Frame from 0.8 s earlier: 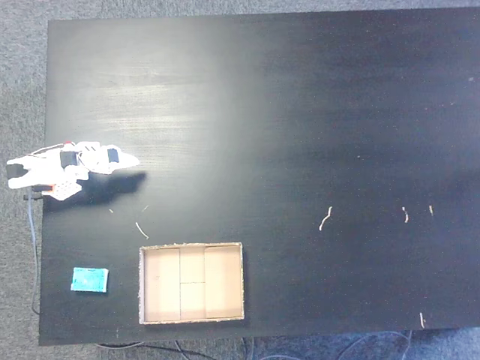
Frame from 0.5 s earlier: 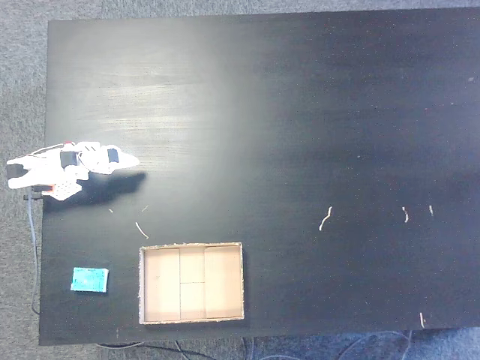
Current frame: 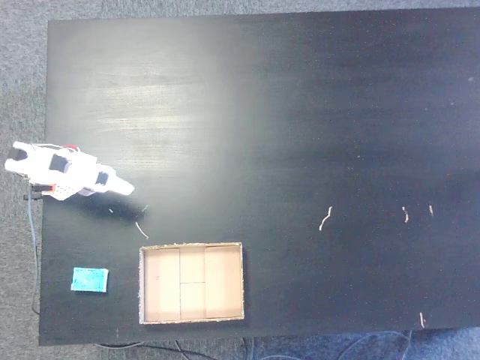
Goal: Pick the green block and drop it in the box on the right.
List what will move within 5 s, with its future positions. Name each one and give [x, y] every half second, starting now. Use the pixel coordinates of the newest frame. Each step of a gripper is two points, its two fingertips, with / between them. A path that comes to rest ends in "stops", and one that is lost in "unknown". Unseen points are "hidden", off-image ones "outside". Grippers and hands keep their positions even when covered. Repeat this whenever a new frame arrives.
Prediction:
blue-green block: [90, 280] [90, 280] [90, 280] [88, 274] [119, 288] [150, 301] [180, 291] [197, 285] stops
gripper: [132, 193]/[132, 193] [79, 231]/[83, 262] [88, 249]/[93, 280] [92, 259]/[97, 281] [103, 258]/[107, 271] [160, 298]/[164, 305] [182, 271]/[201, 286] [147, 158]/[147, 158] [142, 161]/[142, 161] stops

